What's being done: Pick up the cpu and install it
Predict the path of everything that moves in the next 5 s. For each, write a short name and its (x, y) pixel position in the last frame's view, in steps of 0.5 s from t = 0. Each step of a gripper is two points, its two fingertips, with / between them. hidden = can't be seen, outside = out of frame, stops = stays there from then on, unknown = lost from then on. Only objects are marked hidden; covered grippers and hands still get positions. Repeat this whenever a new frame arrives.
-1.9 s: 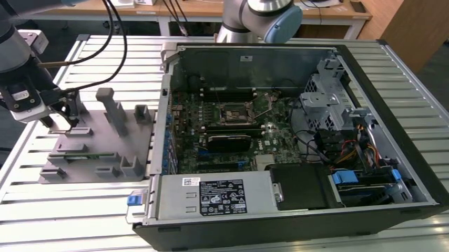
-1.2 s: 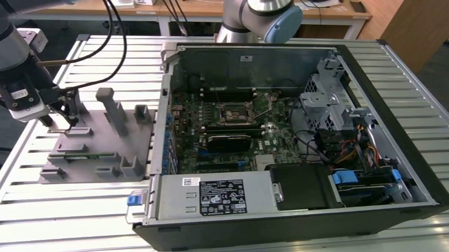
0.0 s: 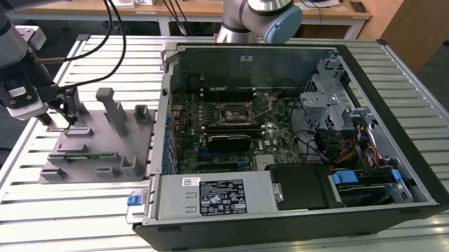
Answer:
square silver CPU: (60, 122) (59, 122) (58, 121) (57, 120) (57, 120) (56, 119) (55, 118) (55, 117) (54, 116) stops
gripper: (74, 124)/(52, 124) (73, 123)/(51, 123) (72, 122)/(51, 122) (72, 121)/(50, 122) (72, 121)/(50, 121) (71, 120)/(49, 120) (70, 119)/(48, 120) (70, 119)/(48, 119) stops

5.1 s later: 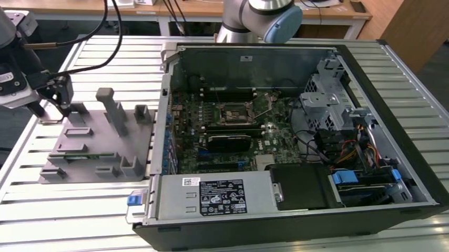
square silver CPU: (52, 114) (51, 113) (50, 112) (49, 110) (48, 109) (47, 108) (46, 107) (45, 106) (44, 105) stops
gripper: (68, 116)/(45, 116) (67, 114)/(44, 115) (66, 113)/(43, 113) (65, 112)/(42, 112) (65, 111)/(41, 111) (64, 110)/(41, 110) (63, 109)/(40, 109) (62, 108)/(39, 108) (61, 107)/(38, 107) stops

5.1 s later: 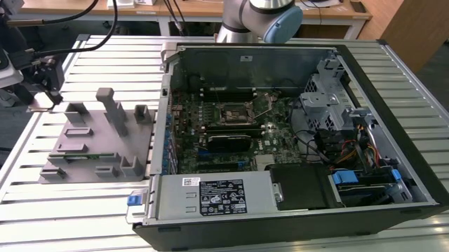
square silver CPU: (42, 102) (41, 100) (40, 99) (39, 98) (38, 97) (37, 97) (36, 96) (35, 95) (34, 94) stops
gripper: (59, 104)/(35, 104) (58, 103)/(34, 103) (58, 102)/(33, 102) (57, 101)/(33, 101) (56, 100)/(32, 100) (56, 99)/(31, 99) (55, 98)/(31, 98) (54, 97)/(30, 97) (54, 96)/(29, 96) stops

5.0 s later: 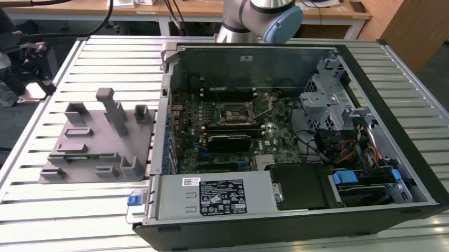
square silver CPU: (32, 92) (31, 90) (30, 89) (28, 86) (24, 82) (19, 77) (14, 71) (10, 65) (9, 62) (11, 62) (15, 62)
gripper: (52, 95)/(27, 94) (52, 93)/(26, 93) (51, 92)/(25, 92) (49, 90)/(23, 90) (46, 86)/(20, 85) (42, 80)/(15, 80) (38, 74)/(10, 74) (33, 68)/(5, 67) (32, 65)/(3, 65) (34, 65)/(6, 65) (40, 65)/(11, 65)

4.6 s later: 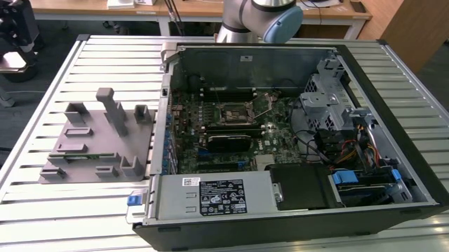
square silver CPU: (12, 62) (16, 62) (20, 62) (25, 62) (30, 62) (36, 62) (42, 62) (48, 62) (54, 62) (59, 62) (64, 62)
gripper: (36, 65)/(7, 65) (41, 65)/(12, 65) (45, 65)/(16, 65) (49, 65)/(20, 65) (54, 65)/(26, 65) (60, 65)/(32, 65) (65, 65)/(37, 65) (70, 65)/(42, 65) (76, 65)/(48, 65) (80, 65)/(52, 65) (84, 65)/(57, 65)

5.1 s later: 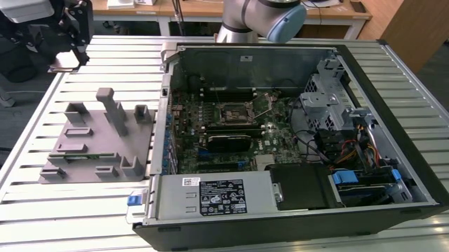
square silver CPU: (65, 62) (69, 62) (73, 62) (76, 62) (80, 61) (83, 61) (87, 61) (91, 61) (94, 61) (97, 61) (101, 61)
gripper: (85, 65)/(58, 65) (89, 65)/(61, 65) (92, 65)/(65, 65) (96, 65)/(68, 65) (99, 65)/(72, 65) (102, 65)/(75, 65) (106, 65)/(79, 65) (109, 65)/(82, 65) (113, 65)/(86, 65) (116, 65)/(89, 65) (119, 65)/(92, 65)

